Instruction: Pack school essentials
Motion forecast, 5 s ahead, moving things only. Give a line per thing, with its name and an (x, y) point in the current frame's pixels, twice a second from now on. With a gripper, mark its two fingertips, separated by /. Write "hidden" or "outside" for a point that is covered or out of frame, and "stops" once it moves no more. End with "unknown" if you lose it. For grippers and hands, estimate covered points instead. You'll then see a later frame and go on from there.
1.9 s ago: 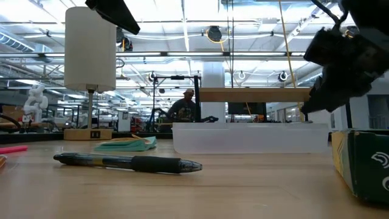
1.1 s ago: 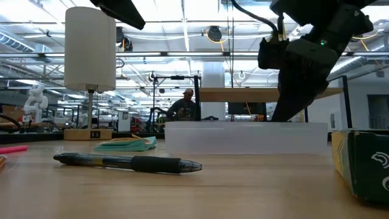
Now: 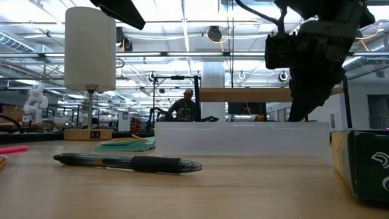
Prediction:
robot's left gripper: (143, 28)/(145, 26) (144, 28)/(145, 25) (146, 25)/(148, 23) (141, 33)/(141, 30) (140, 77)/(143, 74) (141, 99)/(147, 97) (133, 129)/(150, 130) (134, 140)/(153, 140) (135, 144)/(148, 148) (136, 146)/(141, 148) (137, 146)/(141, 148)
robot's right gripper: (292, 122)/(292, 122) (291, 132)/(291, 132) (289, 125)/(289, 125) (276, 74)/(276, 74) (270, 51)/(270, 51) (269, 58)/(269, 58) stops

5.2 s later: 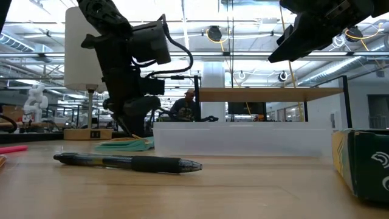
yellow sticky notes: hidden hidden (179, 77) (195, 75) (205, 109) hidden hidden hidden hidden hidden hidden
robot's left gripper: (137, 141)/(140, 142) (156, 102)/(159, 102) (184, 75)/(185, 72) (200, 74)/(201, 71) (210, 108)/(211, 107) (196, 125)/(197, 125) (194, 126)/(195, 126) (190, 130)/(190, 130) (190, 123)/(191, 123) (174, 72)/(173, 70) (125, 64)/(119, 58)

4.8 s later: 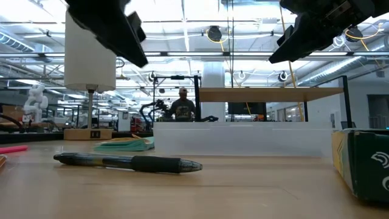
black pen: (128, 163) (128, 163) (128, 163) (124, 162) (126, 136) (149, 80) (174, 61) (179, 65) (179, 64) (183, 69) (190, 78)
robot's left gripper: (143, 63)/(139, 59) (120, 98)/(102, 88) (123, 157)/(102, 161) (123, 170)/(113, 174) (121, 157)/(117, 158) (152, 67)/(150, 66) (178, 68)/(177, 67) (183, 65)/(183, 64) (184, 65)/(183, 64) stops
robot's right gripper: (270, 59)/(270, 59) (270, 58)/(270, 58) (270, 58)/(270, 58) (270, 58)/(270, 58) (270, 58)/(270, 58) (260, 40)/(260, 42) (231, 34)/(227, 42) (212, 54)/(209, 59) (210, 56)/(209, 58) (211, 58)/(210, 59) (222, 68)/(221, 69)

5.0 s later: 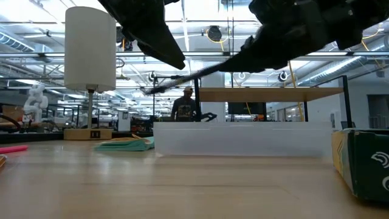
black pen: (190, 78) (223, 91) (222, 100) hidden hidden hidden hidden hidden hidden hidden hidden
orange wooden pencil: (2, 161) (2, 161) (2, 161) (2, 161) (2, 161) (2, 161) (2, 161) (2, 161) (2, 161) (2, 161) (38, 184)
robot's left gripper: (184, 67)/(183, 61) (184, 67)/(183, 61) (184, 67)/(184, 61) (184, 67)/(184, 61) (183, 67)/(183, 62) (149, 82)/(142, 76) (32, 78)/outside (41, 111)/outside (38, 145)/outside (16, 171)/outside outside
robot's right gripper: (222, 68)/(221, 69) (255, 72)/(253, 73) (250, 84)/(248, 86) (249, 88)/(245, 90) (251, 86)/(242, 92) (253, 74)/(245, 81) (253, 59)/(245, 67) (251, 62)/(244, 69) (252, 63)/(245, 70) (254, 67)/(246, 73) (254, 67)/(246, 73)

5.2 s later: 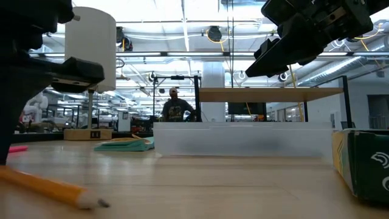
orange wooden pencil: (38, 184) (125, 105) (119, 146) (115, 168) (113, 174) (120, 170) (139, 159) (140, 159) (141, 158) (136, 158) (135, 158)
robot's left gripper: (5, 177)/outside (79, 117)/(76, 117) (126, 90)/(125, 90) (98, 83)/(84, 72) (46, 138)/outside (40, 183)/outside (97, 121)/(75, 131) (125, 151)/(115, 162) (117, 171)/(111, 177) (115, 174)/(112, 177) (121, 160)/(119, 162)
robot's right gripper: (254, 67)/(246, 73) (251, 69)/(244, 74) (232, 36)/(228, 42) (237, 44)/(232, 50) (237, 45)/(232, 50) (244, 38)/(238, 47) (248, 16)/(241, 27) (253, 15)/(245, 28) (255, 23)/(248, 35) stops

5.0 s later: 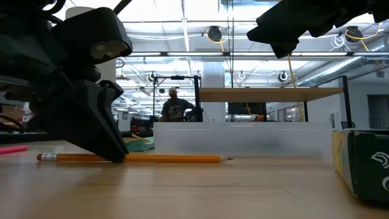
orange wooden pencil: (135, 158) (132, 144) (151, 122) (170, 99) (186, 80) (187, 78) (187, 76) (201, 76) (241, 79) (257, 91) (258, 112)
robot's left gripper: (121, 160)/(119, 162) (120, 145)/(118, 146) (141, 117)/(139, 117) (165, 94)/(164, 94) (175, 79)/(175, 78) (178, 77)/(178, 76) (179, 76)/(178, 75) (175, 65)/(174, 55) (148, 69)/(147, 66) (137, 84)/(136, 80) (141, 79)/(139, 74)
robot's right gripper: (255, 23)/(248, 35) (253, 26)/(247, 38) (254, 46)/(244, 58) (233, 65)/(219, 80) (226, 77)/(215, 86) (223, 80)/(218, 84) (219, 83)/(218, 84) (238, 85)/(237, 86) (276, 69)/(275, 70) (279, 95)/(278, 95) (269, 118)/(268, 118)

